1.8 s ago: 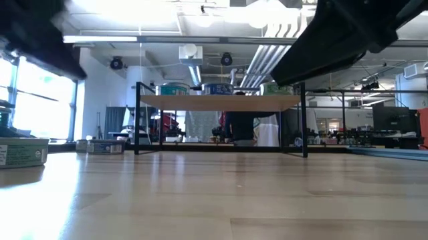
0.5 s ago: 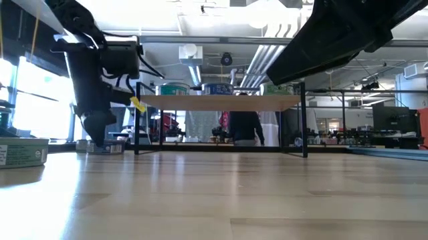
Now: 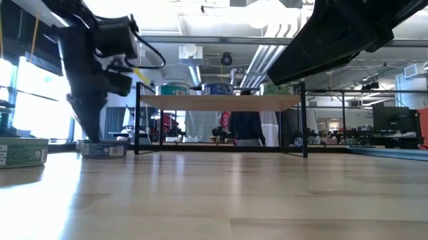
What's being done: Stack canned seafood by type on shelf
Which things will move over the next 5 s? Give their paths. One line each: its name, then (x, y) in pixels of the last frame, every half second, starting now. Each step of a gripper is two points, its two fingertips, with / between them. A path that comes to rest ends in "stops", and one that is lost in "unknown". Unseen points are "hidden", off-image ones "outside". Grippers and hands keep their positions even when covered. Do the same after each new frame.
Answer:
blue tuna can: (104, 149) (96, 152) (100, 152) (111, 152) (123, 153) (133, 154) (123, 156) (95, 158) (88, 159) (96, 159) (118, 152)
robot's left gripper: (88, 147)/(88, 147) (102, 124)/(97, 123) (105, 132)/(90, 139) (110, 153)/(106, 158) (143, 98)/(143, 98) (152, 82)/(152, 82) (119, 101)/(119, 101) (110, 112)/(110, 112) (66, 96)/(27, 89) (77, 143)/(37, 159) (86, 148)/(84, 149)
robot's right gripper: (271, 77)/(274, 82) (271, 77)/(274, 81) (269, 75)/(273, 80) (269, 71)/(272, 78) (297, 70)/(285, 78) (236, 129)/(230, 122) (178, 127)/(176, 116) (185, 134)/(196, 124) (196, 129)/(206, 123) (194, 128)/(205, 123) (193, 106)/(199, 97)

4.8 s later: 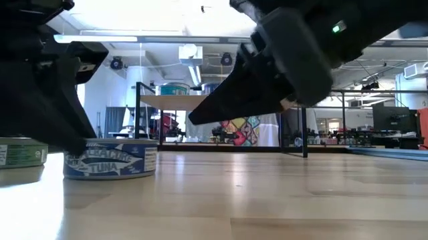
blue tuna can: (110, 159) (132, 138) (151, 123) (157, 130) (161, 125) (178, 95) (196, 65) (207, 65) (217, 72) (219, 75) (218, 79)
robot's left gripper: (83, 165)/(75, 170) (113, 100)/(113, 100) (146, 92)/(146, 92) (157, 81)/(151, 82) (177, 85)/(160, 96) (170, 112)/(157, 126) (196, 67)/(191, 77) (228, 30)/(227, 36) (221, 68)/(221, 73) (226, 72)/(225, 79) (222, 76)/(221, 82)
robot's right gripper: (193, 118)/(202, 112) (180, 101)/(180, 93) (171, 148)/(164, 111) (170, 134)/(171, 121) (165, 132)/(170, 123) (163, 132)/(169, 123) (266, 118)/(263, 106) (308, 95)/(307, 90) (302, 94)/(304, 91) (298, 94)/(300, 91) (298, 94)/(300, 91)

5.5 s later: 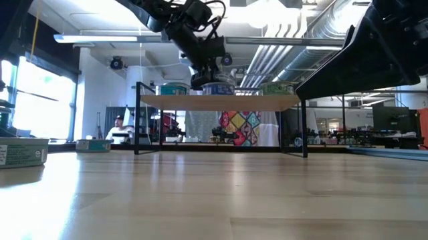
robot's left gripper: (220, 77)/(219, 87) (217, 79)/(216, 89) (215, 80)/(214, 89) (212, 84)/(211, 92) (209, 83)/(207, 92) (209, 77)/(206, 87) (218, 71)/(219, 73) (217, 85)/(217, 85) (216, 63)/(216, 63) outside outside
robot's right gripper: (298, 94)/(300, 91) (298, 94)/(300, 91) (298, 94)/(300, 91) (298, 94)/(300, 91) (298, 95)/(300, 92) (298, 95)/(300, 92) (288, 102)/(292, 98) (289, 103)/(292, 99) (289, 103)/(293, 99) (268, 118)/(276, 113) (320, 78)/(320, 74)

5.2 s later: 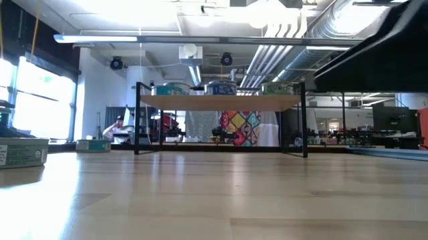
blue tuna can: hidden hidden hidden (31, 163) (40, 162) (59, 160) (83, 156) (121, 140) (178, 94) (219, 52) (222, 60)
robot's left gripper: outside outside outside (89, 71)/(89, 71) outside (29, 115)/outside (64, 148)/(41, 167) (100, 148)/(99, 148) (163, 82)/(163, 82) (224, 17)/(224, 17) (221, 66)/(221, 66)
robot's right gripper: (316, 84)/(316, 78) (290, 99)/(294, 93) (290, 100)/(294, 94) (285, 100)/(290, 94) (275, 103)/(281, 98) (257, 118)/(265, 113) (251, 126)/(259, 121) (282, 124)/(285, 117) (311, 103)/(310, 98) (312, 105)/(311, 100) (304, 108)/(305, 102)

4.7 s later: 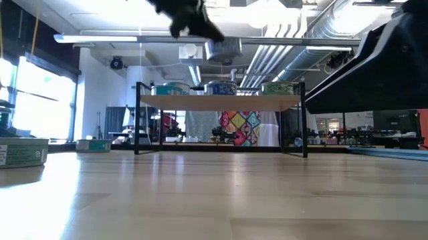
blue tuna can: (223, 49) (221, 67) (219, 78) stops
robot's left gripper: (223, 38)/(223, 38) (221, 70)/(221, 70) (218, 58)/(218, 61) (195, 17)/(194, 17) (154, 30)/(154, 30) (160, 41)/(160, 41) (164, 39)/(164, 39) (164, 34)/(164, 34) (165, 35)/(165, 35) (177, 14)/(177, 14) outside
robot's right gripper: (309, 107)/(308, 101) (300, 108)/(302, 103) (301, 113)/(302, 107) outside outside outside outside outside outside (333, 77)/(328, 78) outside

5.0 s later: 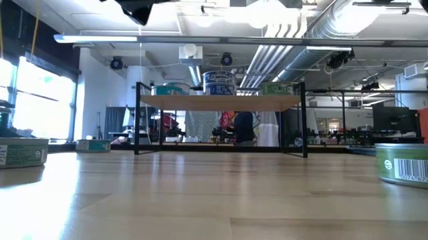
green tuna can: (417, 165) (409, 167) (384, 166) (359, 164) (334, 163) (320, 162) (307, 161) (299, 155) (292, 127) (274, 46) (270, 41)
robot's left gripper: outside outside outside (273, 85)/(260, 101) (267, 126)/(260, 150) (262, 127)/(259, 146) (204, 110)/(195, 124) (135, 29)/(126, 31) (121, 29)/(112, 33) (127, 31)/(119, 35) (124, 42)/(116, 47)
robot's right gripper: outside outside (401, 131)/(400, 131) (295, 99)/(295, 99) (285, 79)/(285, 79) (359, 75)/(331, 78) (354, 185)/(334, 171) (308, 148)/(308, 148) (293, 96)/(293, 96) (279, 18)/(279, 18) (269, 2)/(269, 2)

